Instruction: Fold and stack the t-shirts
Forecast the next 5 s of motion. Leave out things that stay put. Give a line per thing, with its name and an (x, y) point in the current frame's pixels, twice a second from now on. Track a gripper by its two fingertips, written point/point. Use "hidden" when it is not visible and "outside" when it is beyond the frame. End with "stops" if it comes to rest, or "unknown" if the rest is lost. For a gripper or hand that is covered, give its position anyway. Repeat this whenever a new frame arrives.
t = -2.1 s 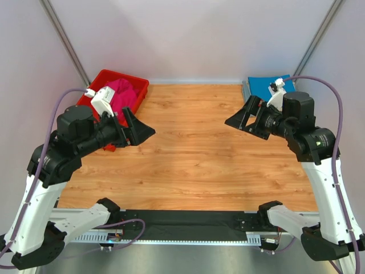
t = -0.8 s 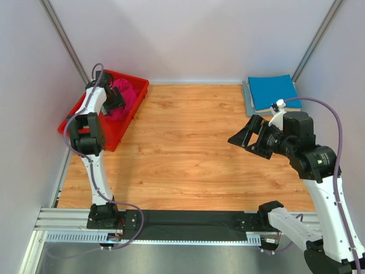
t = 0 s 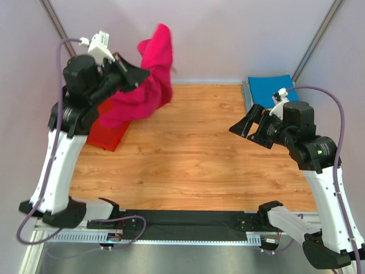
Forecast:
magenta t-shirt: (144, 86) (176, 154) (182, 168) (182, 168) (182, 168) (185, 168) (188, 169) (189, 169) stops
robot's left gripper: (149, 71)/(149, 71) (154, 173)/(161, 171) (144, 178)/(156, 174) (139, 177)/(150, 171) (137, 179)/(149, 173) (138, 175)/(149, 170) (140, 170)/(151, 167) (143, 167)/(152, 166) (151, 166)/(151, 166) (147, 158)/(151, 157) (165, 153)/(173, 152)
robot's right gripper: (231, 129)/(247, 136) (233, 149)/(249, 157) (195, 170)/(208, 172) (178, 182)/(187, 182) (181, 182)/(181, 182) (217, 163)/(218, 163) (238, 168)/(238, 168) (242, 167)/(242, 167) (242, 165)/(242, 165) (243, 171)/(243, 171) (245, 186)/(245, 186)

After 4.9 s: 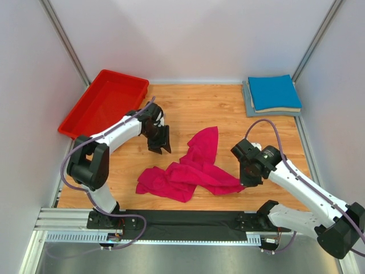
magenta t-shirt: (190, 171) (190, 172) (190, 169) (189, 167) (184, 170) (184, 170) (184, 169) (184, 163) (186, 163) (188, 170) (190, 176)
robot's left gripper: (162, 153)/(171, 152) (188, 149)/(198, 148) (190, 137)/(190, 137) (170, 144)/(170, 144) (165, 152)/(165, 152) (164, 159)/(164, 159) (167, 158)/(167, 158) (170, 147)/(170, 147) (162, 156)/(162, 156) (158, 166)/(158, 166) (157, 168)/(157, 168)
robot's right gripper: (245, 186)/(245, 186) (242, 189)/(242, 189) (247, 165)/(247, 165) (250, 169)/(250, 169) (237, 166)/(246, 169) (211, 153)/(222, 154) (207, 158)/(215, 160) (217, 146)/(217, 146) (235, 164)/(235, 164) (236, 163)/(241, 164) (224, 171)/(232, 173)

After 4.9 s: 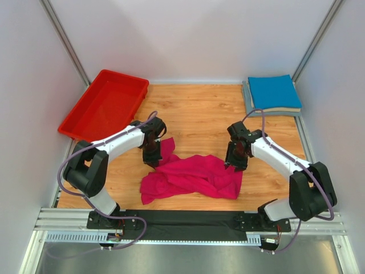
magenta t-shirt: (190, 176) (190, 176) (190, 176) (192, 169) (193, 161) (190, 149) (193, 138) (196, 152) (197, 168) stops
robot's left gripper: (157, 168)/(157, 168) (157, 168)/(157, 168) (158, 168)/(158, 168) (158, 167)/(158, 167) (159, 142)/(159, 142) (151, 118)/(151, 118) (128, 95)/(128, 95) (147, 130)/(147, 130) (155, 170)/(161, 168) (139, 166)/(148, 160) (137, 169)/(145, 163)
robot's right gripper: (226, 169)/(234, 171) (214, 178)/(222, 181) (216, 177)/(222, 180) (225, 179)/(225, 179) (259, 154)/(259, 154) (279, 137)/(279, 137) (295, 109)/(295, 109) (277, 140)/(277, 140) (260, 165)/(266, 169) (190, 145)/(197, 144) (170, 150)/(175, 149)

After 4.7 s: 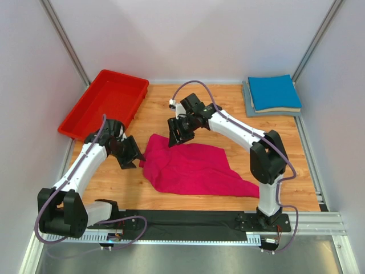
magenta t-shirt: (195, 171) (195, 171) (195, 171) (195, 171) (195, 171) (196, 170) (199, 170) (202, 169) (203, 165) (217, 139) (216, 142)
robot's left gripper: (136, 166)/(145, 160) (140, 170)/(146, 166) (138, 174)/(143, 171) (137, 174)/(141, 172) (136, 174)/(141, 172) (132, 160)/(140, 156) (135, 165)/(141, 162) (138, 164)/(144, 162) (144, 160)/(144, 160) (130, 108)/(130, 108) (142, 154)/(142, 154)
robot's right gripper: (170, 146)/(177, 144) (168, 151)/(173, 151) (168, 154)/(173, 153) (167, 154)/(172, 154) (168, 157)/(169, 157) (183, 143)/(183, 143) (220, 140)/(220, 140) (236, 136)/(236, 136) (241, 131)/(241, 131) (291, 83)/(291, 83) (302, 117)/(302, 117)

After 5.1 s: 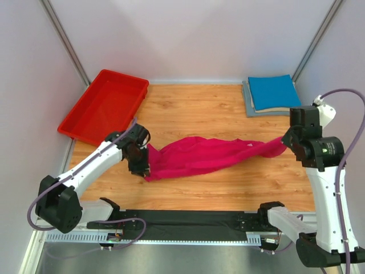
magenta t-shirt: (208, 156) (207, 160) (206, 163) (206, 163) (208, 149) (207, 121) (209, 139) (217, 126) (244, 73) (237, 121) (225, 139)
robot's left gripper: (144, 175)/(149, 175) (147, 168)/(155, 167) (150, 168)/(157, 167) (154, 167)/(154, 167) (142, 135)/(142, 135) (100, 91)/(100, 91) (87, 78)/(87, 78) (123, 57)/(123, 57) (107, 46)/(107, 46) (122, 135)/(122, 135) (128, 163)/(128, 163)
robot's right gripper: (293, 139)/(293, 139) (289, 150)/(289, 150) (284, 152)/(284, 152) (283, 151)/(283, 151) (287, 132)/(287, 132) (326, 88)/(326, 88) outside (299, 28)/(299, 28) outside (312, 130)/(312, 130) (303, 166)/(303, 166)

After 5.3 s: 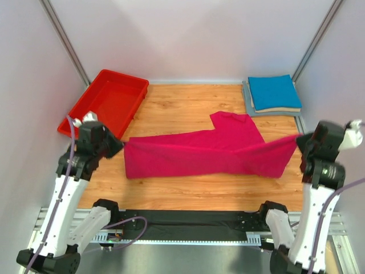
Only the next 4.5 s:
magenta t-shirt: (217, 151) (218, 141) (228, 173) (214, 156) (207, 145) (205, 146) (204, 150) (204, 151) (204, 144) (206, 139)
robot's left gripper: (124, 142)/(124, 142) (73, 82)/(73, 82) (46, 100)/(46, 100) (113, 99)/(113, 99) (134, 104)/(134, 104) (134, 97)/(134, 97) (133, 103)/(133, 103) (134, 113)/(134, 113) (139, 94)/(139, 94) (140, 89)/(140, 89)
robot's right gripper: (304, 136)/(304, 136) outside outside (323, 61)/(323, 61) (279, 83)/(279, 83) (275, 94)/(275, 94) (268, 124)/(268, 124) (269, 131)/(269, 131) (275, 91)/(275, 91) (276, 76)/(276, 76)

